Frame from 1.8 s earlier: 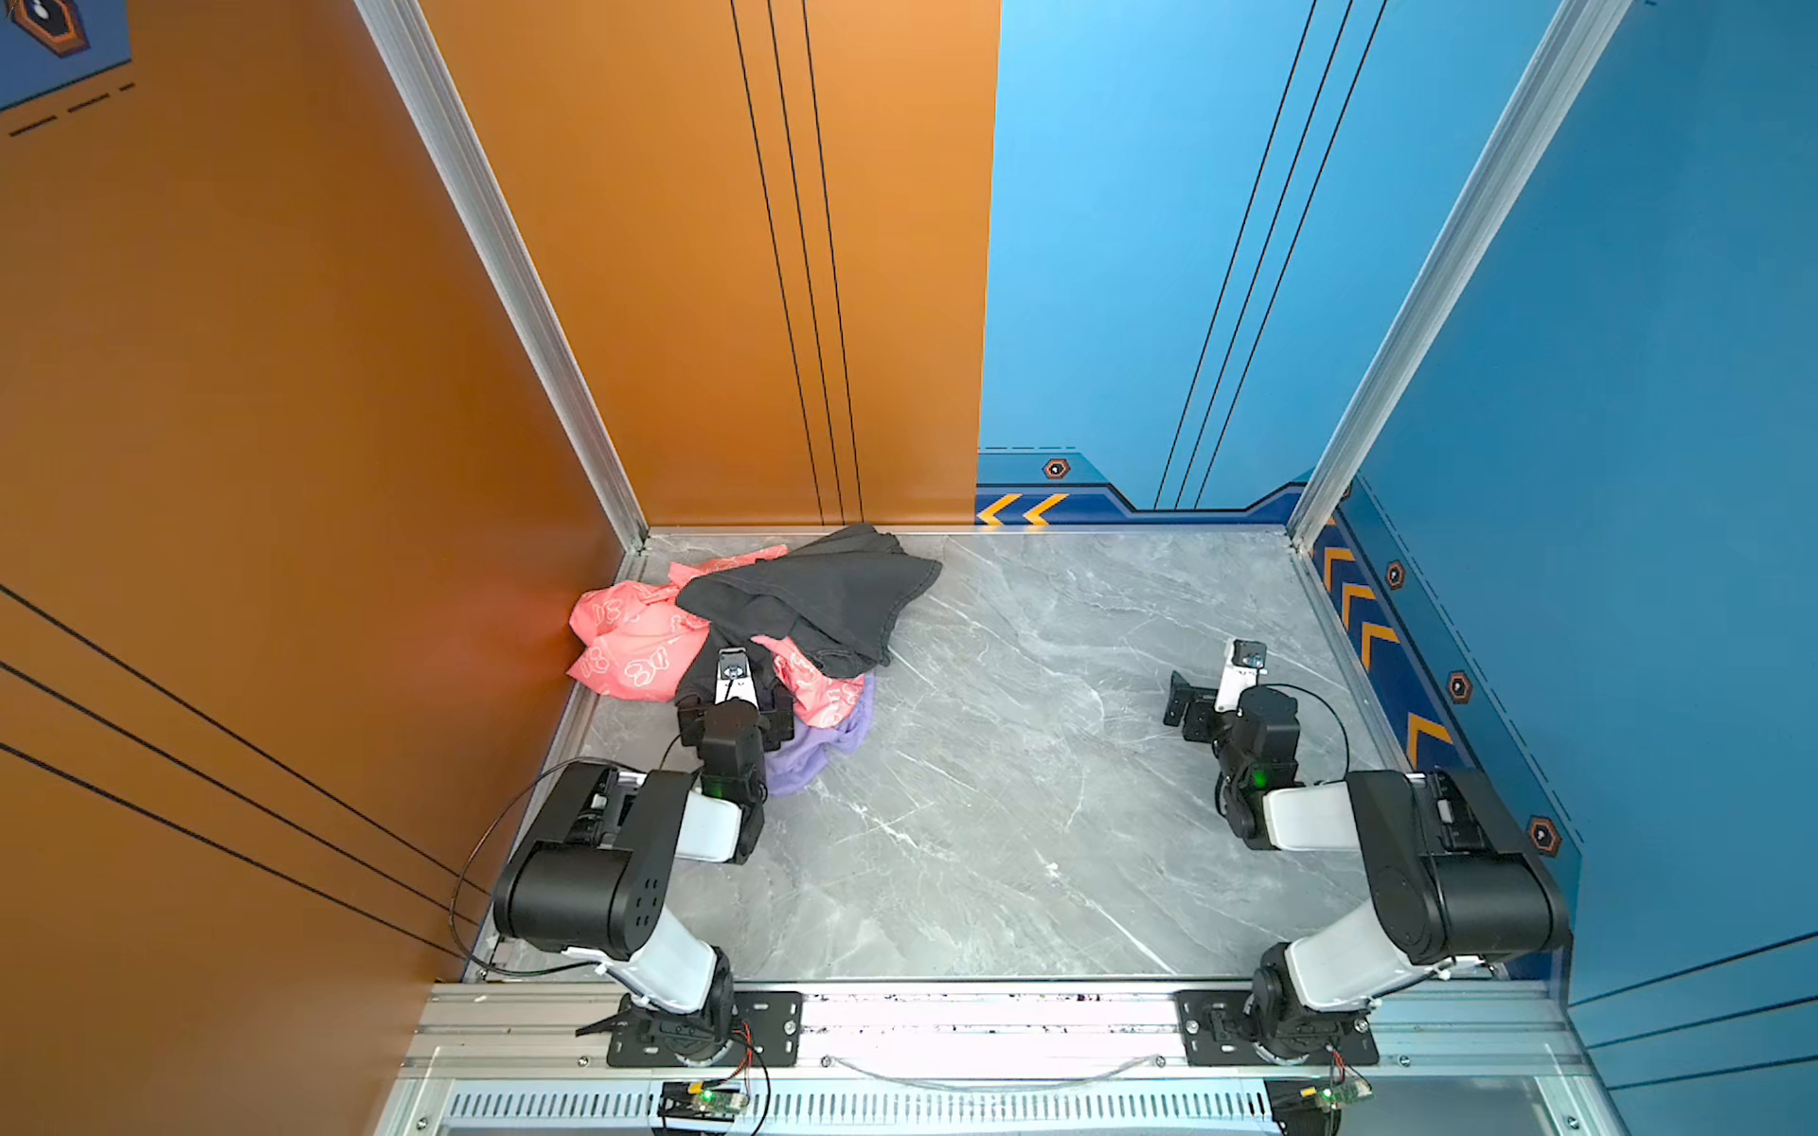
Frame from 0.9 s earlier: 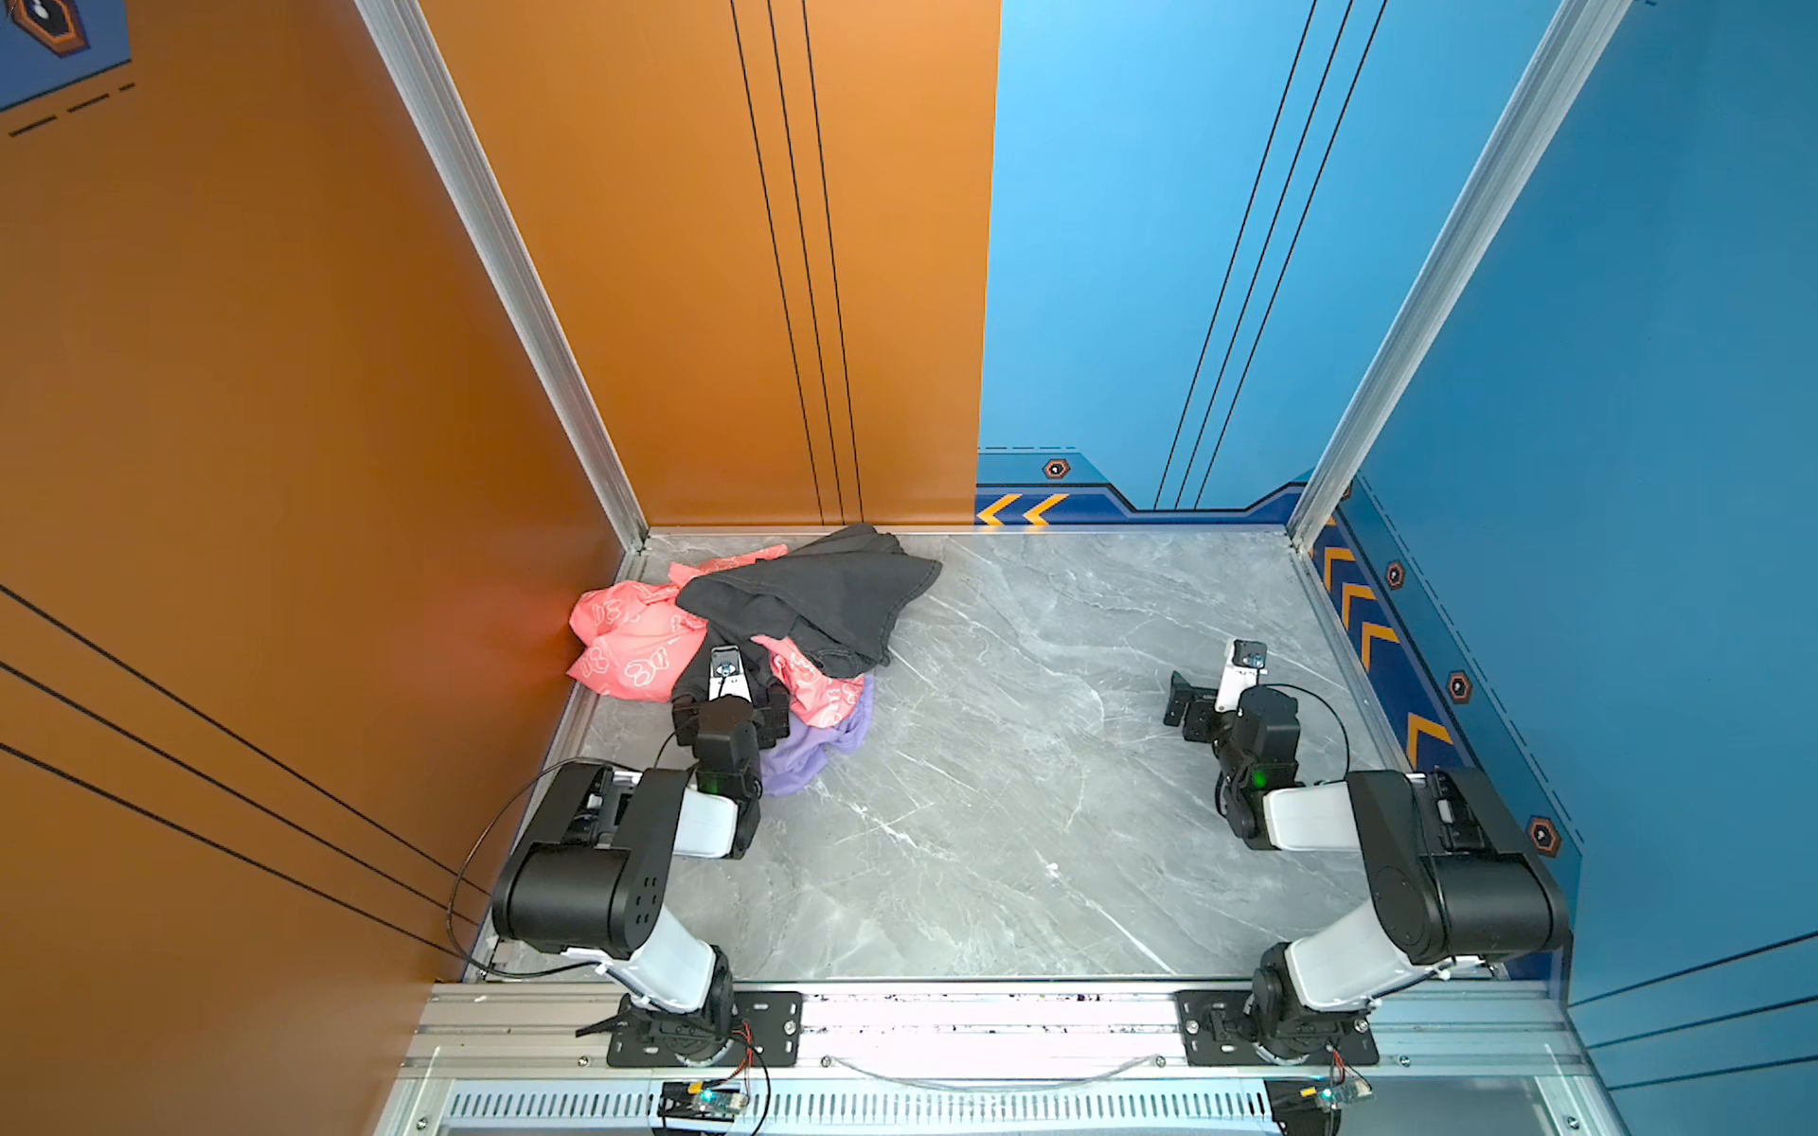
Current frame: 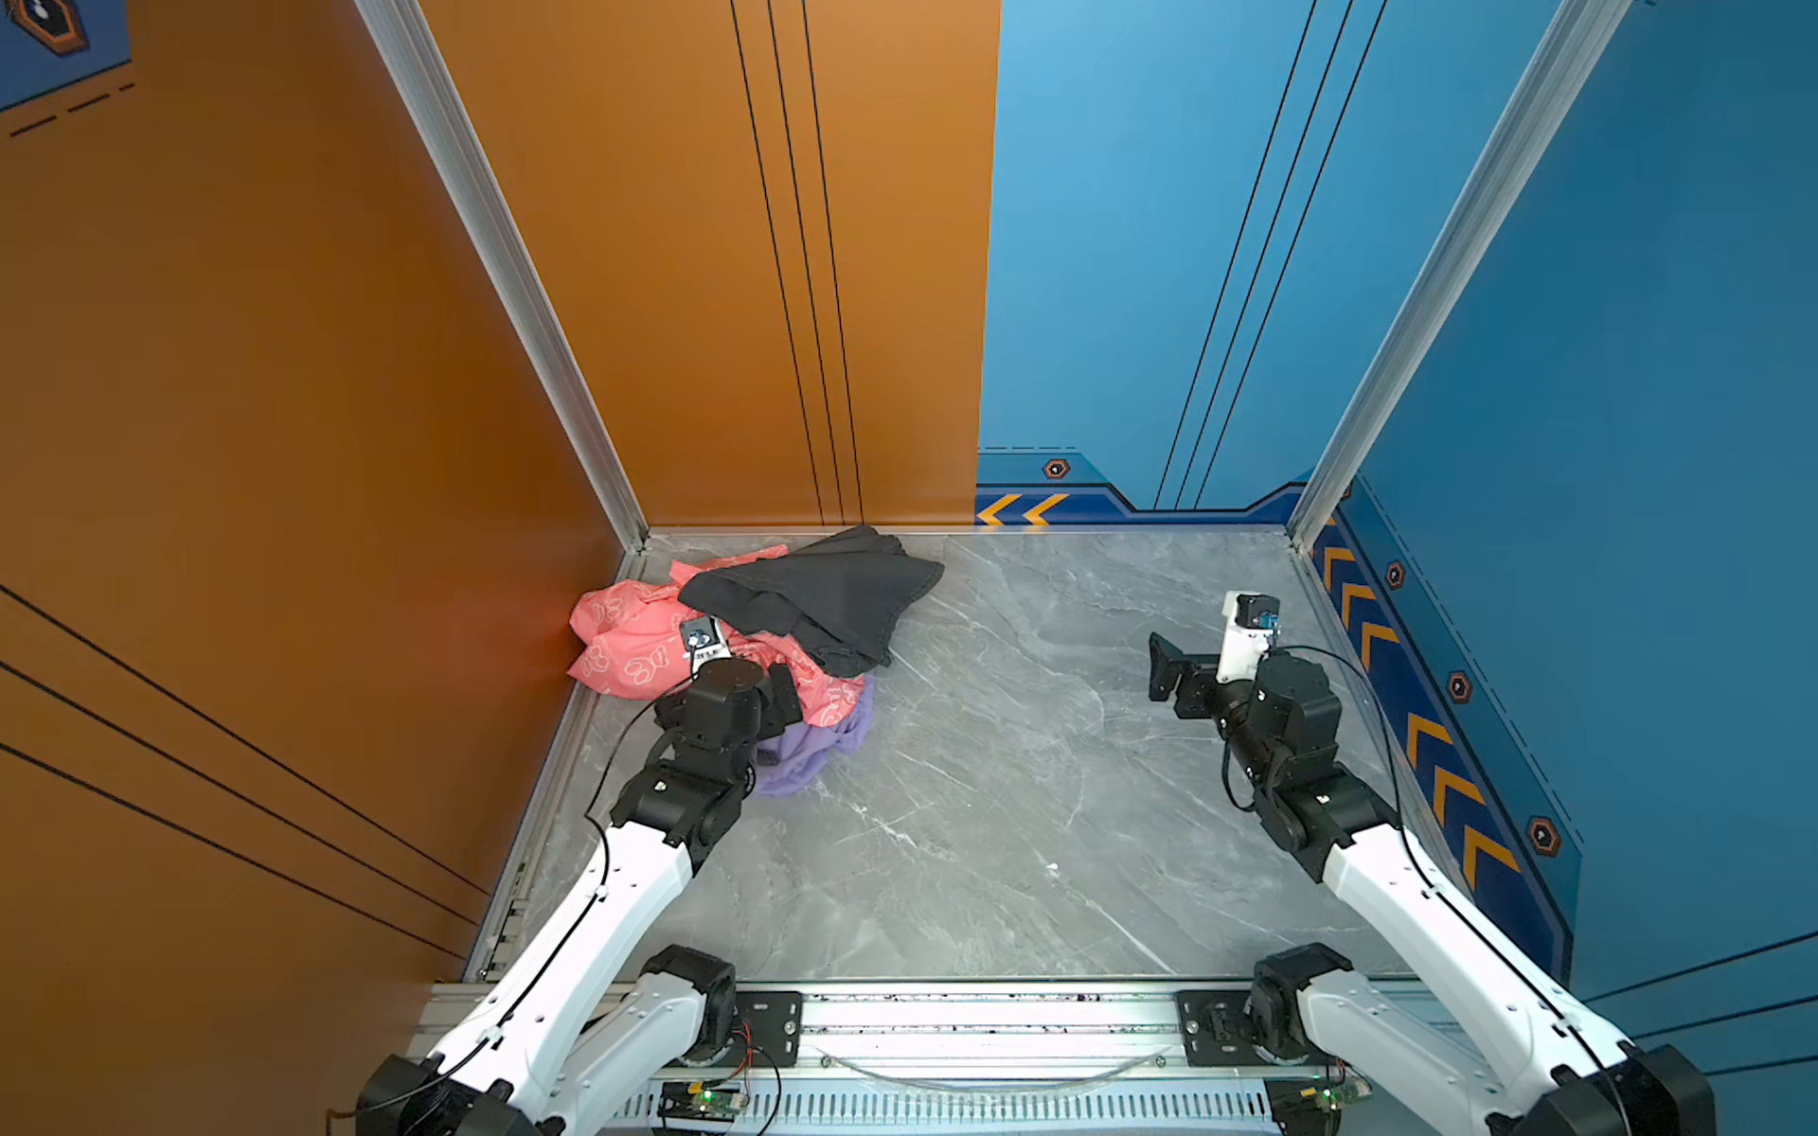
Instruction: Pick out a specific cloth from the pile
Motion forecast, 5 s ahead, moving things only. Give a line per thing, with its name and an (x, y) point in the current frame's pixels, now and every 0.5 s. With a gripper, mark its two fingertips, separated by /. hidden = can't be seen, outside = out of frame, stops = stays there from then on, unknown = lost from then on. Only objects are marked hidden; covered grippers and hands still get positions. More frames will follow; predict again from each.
purple cloth: (810, 730) (810, 730) (810, 730) (810, 730) hidden (815, 730) (824, 730) (847, 717) (873, 670) (944, 649) (996, 649)
small dark grey cloth: (727, 707) (727, 707) (727, 707) (727, 707) (727, 707) (727, 707) (725, 714) (756, 733) (803, 738) (829, 769) (838, 784)
robot's left gripper: (695, 690)/(774, 668) (742, 754)/(801, 738) (785, 740)/(834, 743) (792, 740)/(828, 749) (800, 739)/(819, 744) (810, 736)/(812, 737) (807, 698)/(809, 698) (814, 636)/(817, 636) (844, 568)/(847, 569) (956, 530)/(958, 531) (1055, 543)/(1057, 544)
robot's right gripper: (1154, 637)/(1230, 637) (1123, 665)/(1199, 656) (1130, 670)/(1206, 660) (1134, 668)/(1210, 662) (1134, 670)/(1209, 665) (1132, 670)/(1207, 665) (1131, 670)/(1205, 664) (1131, 657)/(1206, 650) (1122, 651)/(1194, 640) (1093, 642)/(1160, 622) (1056, 635)/(1121, 606)

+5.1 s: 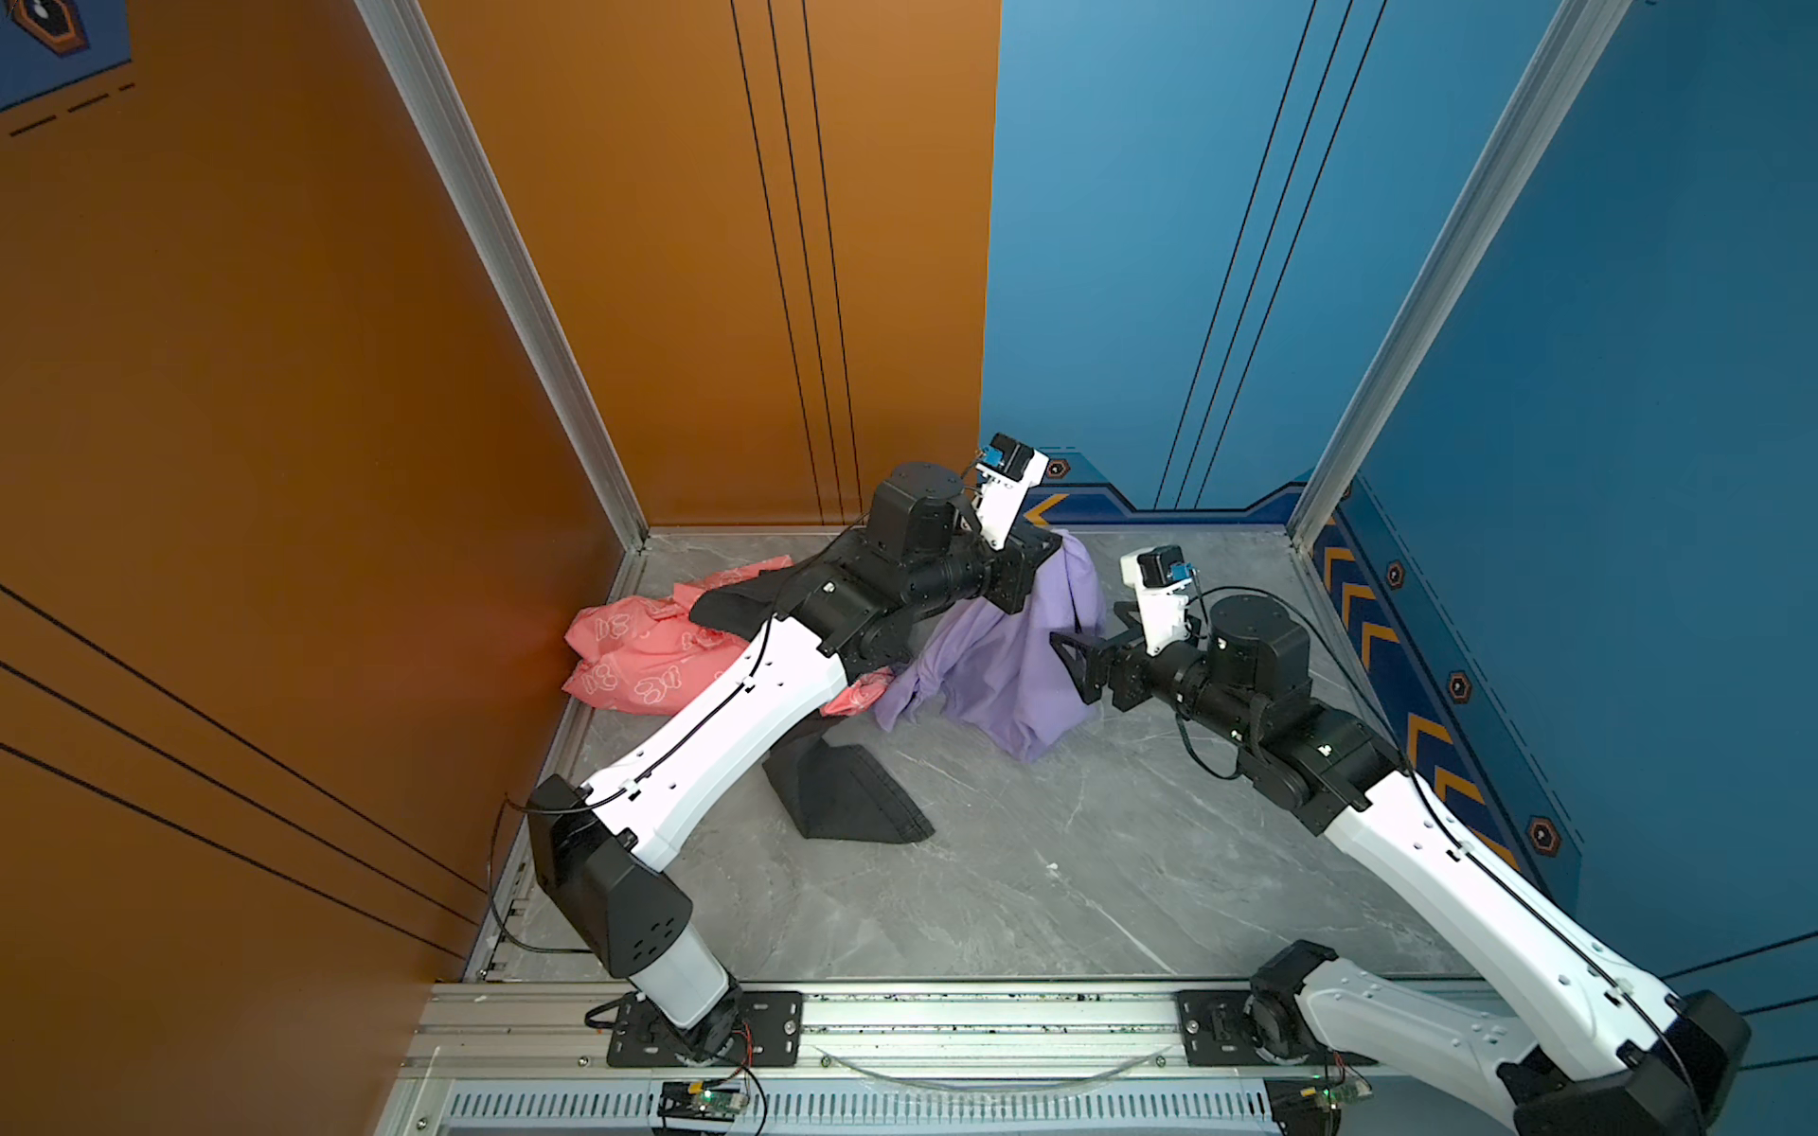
purple cloth: (1003, 650) (1006, 653) (1051, 653) (1210, 601) (1186, 631) (1170, 658) stops
robot's left gripper: (1058, 540)/(1060, 541) (1060, 548)/(1062, 549) (978, 543)/(1035, 574) (870, 585)/(946, 615) (823, 617)/(902, 639) (796, 631)/(876, 644) (775, 647)/(855, 654) (754, 666)/(833, 668) (703, 685)/(781, 676) (695, 694)/(769, 687) (713, 689)/(784, 688)
robot's right gripper: (1053, 637)/(1114, 609) (1068, 622)/(1076, 618) (1126, 564)/(1128, 564) (1261, 454)/(1264, 454) (1223, 530)/(1234, 532) (1288, 635)/(1330, 670) (1152, 605)/(1217, 628) (1176, 672)/(1232, 710) (1222, 599)/(1282, 635) (1216, 685)/(1286, 707) (1186, 688)/(1255, 696)

